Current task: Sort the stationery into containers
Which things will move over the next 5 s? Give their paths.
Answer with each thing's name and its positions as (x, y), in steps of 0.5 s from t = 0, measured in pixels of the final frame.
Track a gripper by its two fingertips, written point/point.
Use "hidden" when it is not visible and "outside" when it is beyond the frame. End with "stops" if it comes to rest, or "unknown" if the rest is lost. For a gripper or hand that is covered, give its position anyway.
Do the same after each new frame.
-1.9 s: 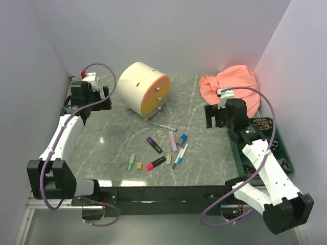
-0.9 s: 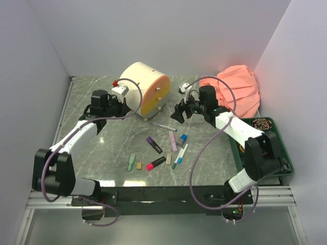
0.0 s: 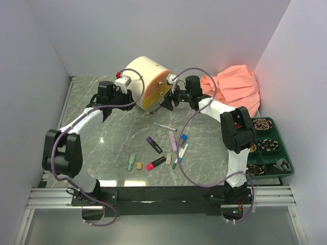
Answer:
grey-green drawer: (155, 102) (155, 102) (155, 103) (155, 103) (155, 103) (155, 103) (155, 103) (155, 103) (159, 103) (163, 103) (164, 104)
robot's left gripper: (131, 102)/(136, 104) (123, 103)/(133, 107) (119, 101)/(131, 105) (114, 103)/(129, 107) (102, 105)/(118, 105) (101, 105)/(118, 106) (101, 106)/(117, 106) (101, 107)/(117, 107) (101, 110)/(117, 110) stops
robot's right gripper: (160, 105)/(165, 96) (166, 115)/(173, 104) (162, 102)/(172, 94) (164, 100)/(169, 103) (168, 100)/(170, 107) (164, 101)/(165, 106) (160, 103)/(161, 107) (160, 102)/(161, 105) (162, 104)/(163, 106) (169, 108)/(169, 110) (170, 109)/(172, 113)

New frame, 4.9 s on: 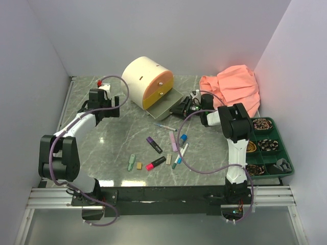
robot's left gripper: (101, 111)/(118, 112) (99, 110)/(116, 110) (103, 119)/(119, 121) (104, 120)/(120, 126) (98, 120)/(115, 125) (95, 121)/(112, 125) (94, 121)/(112, 125) (95, 121)/(112, 124) (95, 113)/(112, 117) (94, 101)/(111, 105) (92, 103)/(109, 105)
robot's right gripper: (170, 110)/(171, 113) (175, 111)/(178, 115) (191, 123)/(194, 116) (179, 153)/(173, 144) (174, 157)/(168, 152) (173, 158)/(167, 153) (171, 160)/(166, 157) (171, 159)/(169, 158) (172, 132)/(170, 129) (170, 106)/(169, 104) (167, 104)/(166, 100)

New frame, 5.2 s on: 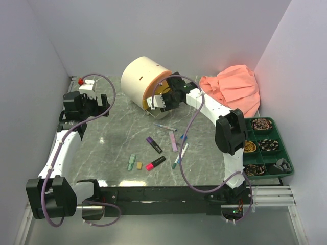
robot's left gripper: (92, 103)/(110, 105) (94, 108)/(110, 110) (88, 123)/(105, 122) (82, 122)/(100, 121) (82, 122)/(101, 122) (83, 125)/(101, 124) (84, 125)/(102, 124) (86, 117)/(104, 116) (85, 110)/(103, 108) (84, 111)/(102, 109) (103, 128)/(118, 127)
robot's right gripper: (168, 107)/(166, 101) (165, 119)/(164, 112) (151, 155)/(146, 147) (137, 170)/(138, 154) (133, 172)/(137, 158) (138, 172)/(141, 160) (142, 165)/(143, 161) (153, 125)/(155, 121) (158, 108)/(161, 105) (159, 111)/(164, 105) (171, 125)/(178, 117)

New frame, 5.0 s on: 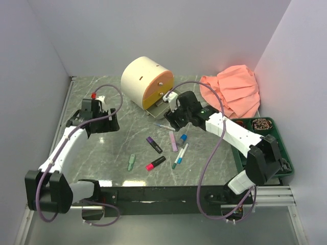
light green eraser pen: (131, 162) (131, 162) (131, 162) (132, 163) (139, 143) hidden hidden hidden (162, 105) stops
robot's left gripper: (104, 129)/(119, 127) (121, 146)/(132, 144) (125, 158)/(135, 157) (132, 161)/(135, 161) (139, 141)/(142, 142) (158, 104)/(161, 106) (160, 98)/(163, 100) (161, 97)/(164, 100) (159, 92)/(169, 99) (107, 45)/(126, 49) (115, 60)/(115, 60)
robot's right gripper: (172, 125)/(179, 117) (178, 114)/(187, 106) (179, 114)/(189, 106) (182, 111)/(192, 103) (187, 110)/(197, 103) (196, 108)/(207, 101) (197, 109)/(208, 103) (197, 109)/(208, 104) (195, 112)/(206, 106) (184, 105)/(184, 105) (173, 104)/(173, 104)

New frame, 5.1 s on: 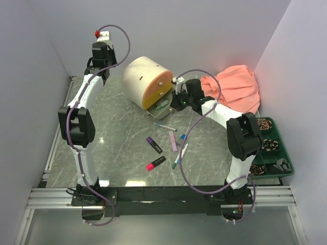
grey-green drawer: (163, 104) (163, 103) (161, 103) (158, 103) stops
robot's left gripper: (114, 58)/(114, 58) (116, 61)/(116, 61) (120, 62)/(120, 62) (123, 64)/(123, 64) (123, 65)/(123, 65) (122, 69)/(122, 69) (119, 69)/(119, 69) (118, 69)/(120, 69) (109, 74)/(123, 71) (105, 74)/(120, 72) (84, 69)/(100, 66)
robot's right gripper: (171, 105)/(171, 105) (170, 103)/(170, 103) (167, 102)/(167, 102) (163, 97)/(163, 97) (164, 99)/(164, 99) (164, 101)/(164, 101) (163, 101)/(163, 101) (164, 102)/(164, 102) (176, 100)/(185, 106) (169, 93)/(172, 100) (166, 91)/(168, 97)

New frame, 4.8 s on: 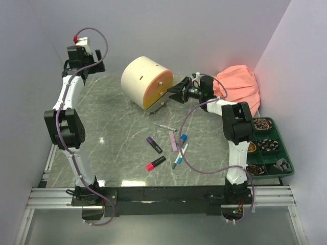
yellow drawer: (156, 94) (156, 94) (156, 94) (155, 93) (156, 94) (160, 95) (163, 97) stops
robot's left gripper: (88, 68)/(104, 66) (85, 73)/(101, 71) (85, 77)/(101, 74) (86, 76)/(102, 74) (86, 77)/(102, 74) (87, 77)/(103, 74) (88, 78)/(103, 75) (88, 78)/(103, 75) (81, 79)/(97, 75) (80, 92)/(97, 86) (89, 119)/(105, 113)
robot's right gripper: (167, 90)/(169, 96) (162, 93)/(163, 98) (161, 95)/(162, 100) (159, 91)/(161, 94) (160, 94)/(160, 94) (167, 98)/(168, 99) (171, 100)/(172, 101) (172, 100)/(173, 102) (182, 99)/(188, 106) (185, 117)/(197, 110) (177, 140)/(181, 126)

